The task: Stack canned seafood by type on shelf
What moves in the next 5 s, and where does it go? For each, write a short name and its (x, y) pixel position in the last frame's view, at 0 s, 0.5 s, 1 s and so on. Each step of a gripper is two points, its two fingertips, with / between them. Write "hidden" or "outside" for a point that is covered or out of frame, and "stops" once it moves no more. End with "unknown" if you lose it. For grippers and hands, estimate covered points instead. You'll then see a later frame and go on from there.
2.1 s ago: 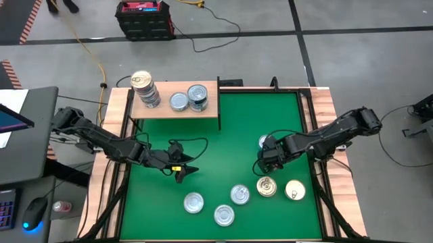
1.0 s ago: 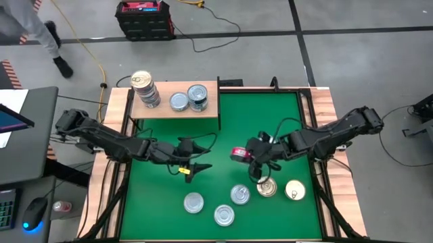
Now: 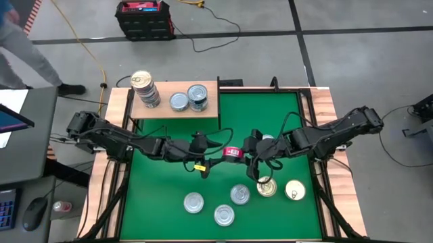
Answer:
red-labelled can: (233, 155) (224, 139) (216, 124) (209, 111) (203, 99) (199, 91) stops
robot's left gripper: (222, 145)/(226, 158) (223, 148)/(225, 160) (203, 143)/(207, 155) (204, 157)/(205, 169) (195, 155)/(194, 162) (179, 138)/(178, 144) (177, 135)/(175, 141) (177, 135)/(175, 140) (177, 134)/(175, 140) (177, 135)/(176, 141) (184, 173)/(184, 178)
robot's right gripper: (235, 162)/(236, 154) (228, 158)/(229, 150) (218, 132)/(220, 124) (206, 104)/(208, 96) (205, 94)/(206, 86) (202, 95)/(202, 87) (200, 99)/(200, 89) (201, 100)/(201, 87) (199, 101)/(199, 88) (200, 104)/(201, 91) (216, 148)/(215, 137)

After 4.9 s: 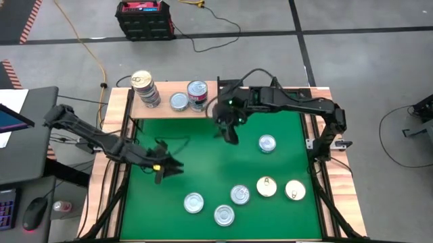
green-labelled silver can: (194, 202) (194, 202) (194, 202) (195, 200) (193, 183) (189, 165) (188, 165) (189, 165) (190, 166) (189, 166) (182, 157)
robot's left gripper: (184, 165)/(184, 171) (187, 187)/(188, 192) (189, 192)/(191, 197) (192, 192)/(192, 193) (182, 175)/(182, 175) (183, 161)/(185, 164) (180, 158)/(185, 163) (183, 155)/(184, 157) (183, 158)/(185, 160) (182, 160)/(182, 160) (175, 158)/(175, 158)
robot's right gripper: (214, 138)/(213, 127) (220, 163)/(221, 152) (228, 156)/(232, 144) (233, 155)/(238, 144) (233, 158)/(238, 147) (227, 156)/(232, 146) (216, 159)/(221, 151) (218, 167)/(222, 159) stops

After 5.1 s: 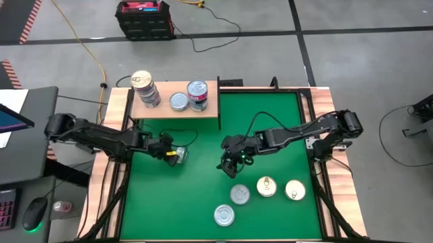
green-labelled silver can: (181, 155) (183, 147) (183, 147) (182, 150) (181, 149) (181, 138) (173, 108) (178, 99) stops
robot's left gripper: (175, 156)/(175, 156) (174, 146)/(175, 147) (180, 145)/(184, 149) (180, 142)/(186, 148) (178, 153)/(183, 158) (178, 138)/(181, 143) (172, 106)/(174, 112) (174, 96)/(175, 102) (177, 96)/(178, 103) (176, 98)/(177, 109) (175, 100)/(177, 111)

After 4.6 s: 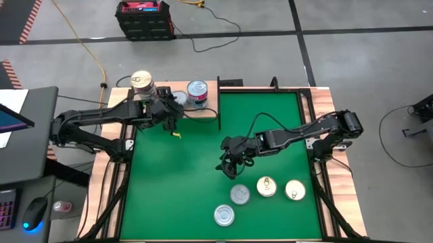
blue-labelled silver can: (240, 194) (240, 194) (240, 194) (240, 194) (240, 194) (240, 194) (241, 188) (237, 169) (236, 159) stops
robot's left gripper: (176, 98)/(178, 109) (175, 99)/(177, 110) (179, 109)/(181, 120) (186, 159)/(185, 169) (208, 185)/(208, 194) (207, 175)/(210, 183) (207, 176)/(209, 183) (207, 177)/(209, 184) (211, 181)/(211, 190) (209, 170)/(212, 177) (207, 163)/(211, 170)
robot's right gripper: (217, 169)/(220, 160) (216, 169)/(220, 160) (223, 168)/(227, 159) (248, 169)/(251, 159) (242, 190)/(244, 182) (242, 188)/(243, 181) (243, 176)/(243, 174) (240, 160)/(240, 159) (239, 150)/(239, 150) (239, 145)/(240, 142) (238, 150)/(240, 146)

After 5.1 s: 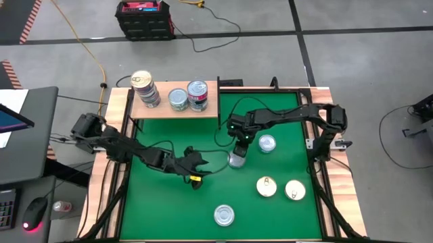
blue-labelled silver can: (237, 159) (236, 160) (237, 163) (229, 141) (220, 136) (220, 136) (220, 136) (220, 139) (218, 142) (214, 146) (211, 151)
robot's left gripper: (208, 164)/(211, 172) (213, 165)/(215, 174) (211, 167)/(212, 177) (211, 166)/(212, 175) (203, 153)/(208, 161) (192, 153)/(196, 161) (186, 150)/(189, 158) (187, 152)/(189, 161) (199, 154)/(204, 162) (206, 151)/(215, 159) (207, 149)/(215, 157)
robot's right gripper: (238, 149)/(239, 146) (240, 155)/(241, 151) (243, 154)/(243, 154) (248, 140)/(248, 140) (229, 144)/(232, 137) (221, 143)/(227, 131) (219, 147)/(225, 138) (223, 148)/(223, 147) (224, 150)/(227, 141) (234, 145)/(238, 135) (234, 144)/(239, 134)

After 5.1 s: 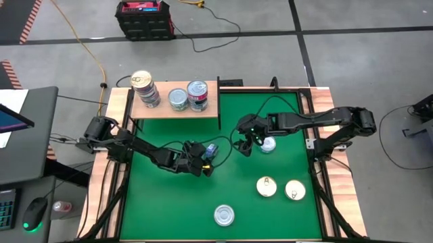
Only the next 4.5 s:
blue-labelled silver can: (210, 152) (210, 149) (210, 146) (211, 143) (212, 141) (212, 132) (207, 101) (201, 87) (201, 81) (197, 83)
robot's left gripper: (208, 150)/(214, 156) (211, 151)/(214, 155) (204, 141)/(206, 146) (207, 144)/(207, 149) (208, 138)/(208, 144) (201, 124)/(204, 135) (176, 117)/(181, 131) (174, 128)/(181, 141) (172, 124)/(180, 137) (174, 112)/(183, 125)
robot's right gripper: (234, 144)/(239, 134) (232, 151)/(235, 141) (218, 146)/(219, 136) (215, 144)/(214, 134) (214, 142)/(214, 134) (214, 135)/(214, 130) (207, 98)/(209, 95) (200, 81)/(203, 80) (201, 76)/(204, 76) (196, 78)/(199, 78)

